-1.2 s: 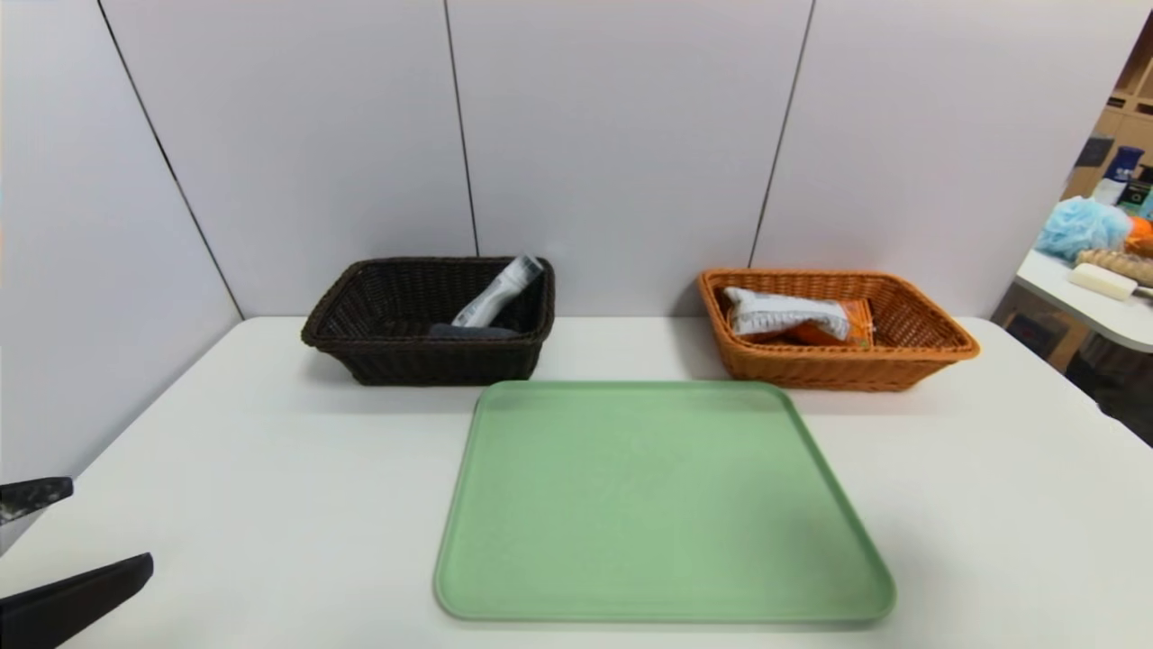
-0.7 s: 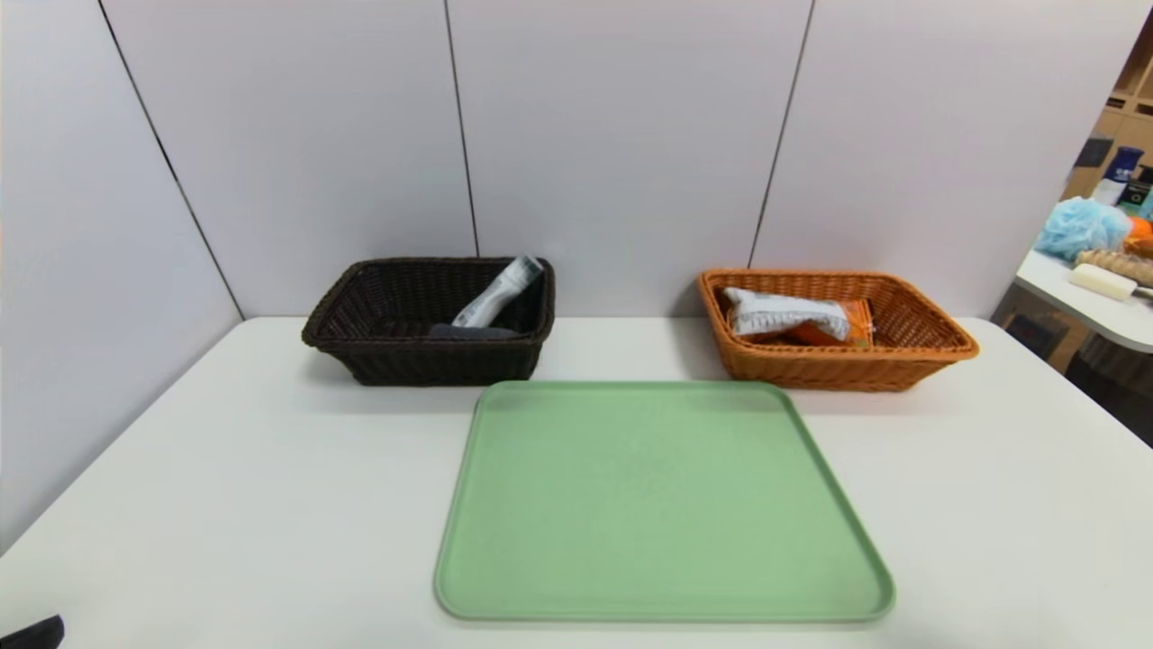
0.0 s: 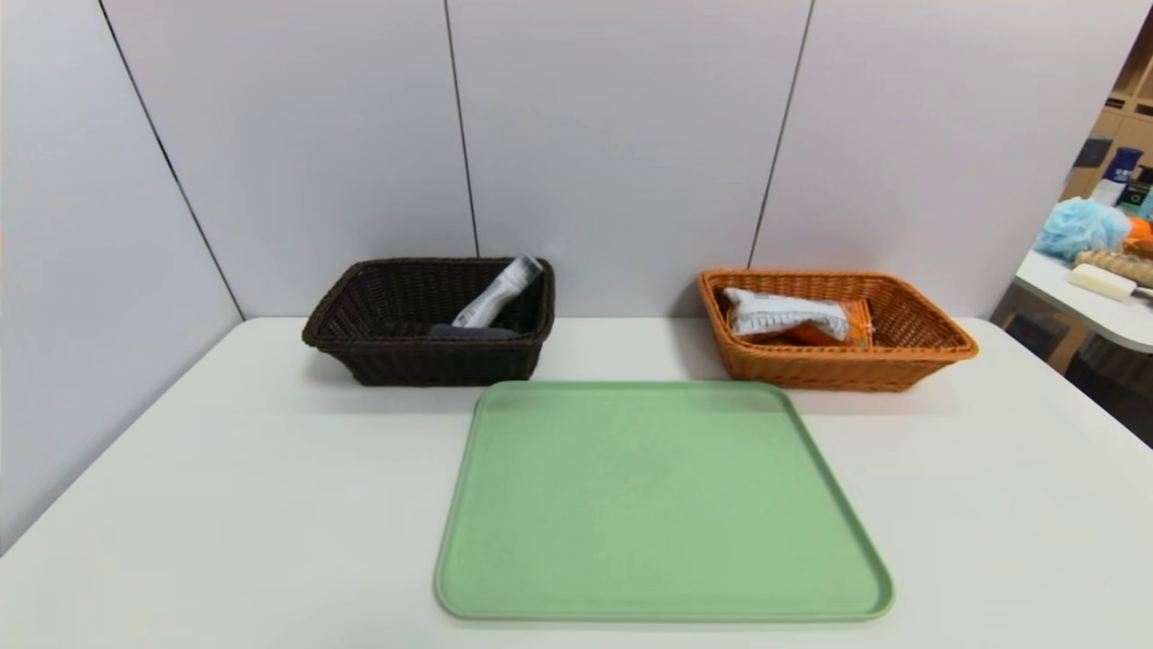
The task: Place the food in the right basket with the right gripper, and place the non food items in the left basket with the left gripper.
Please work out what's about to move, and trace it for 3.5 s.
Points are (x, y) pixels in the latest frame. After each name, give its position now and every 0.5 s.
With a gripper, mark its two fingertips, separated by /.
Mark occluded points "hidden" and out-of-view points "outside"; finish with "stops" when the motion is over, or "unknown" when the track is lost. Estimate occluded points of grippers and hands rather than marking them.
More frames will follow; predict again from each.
robot's right gripper: outside outside outside (1106, 586)/outside outside outside outside outside

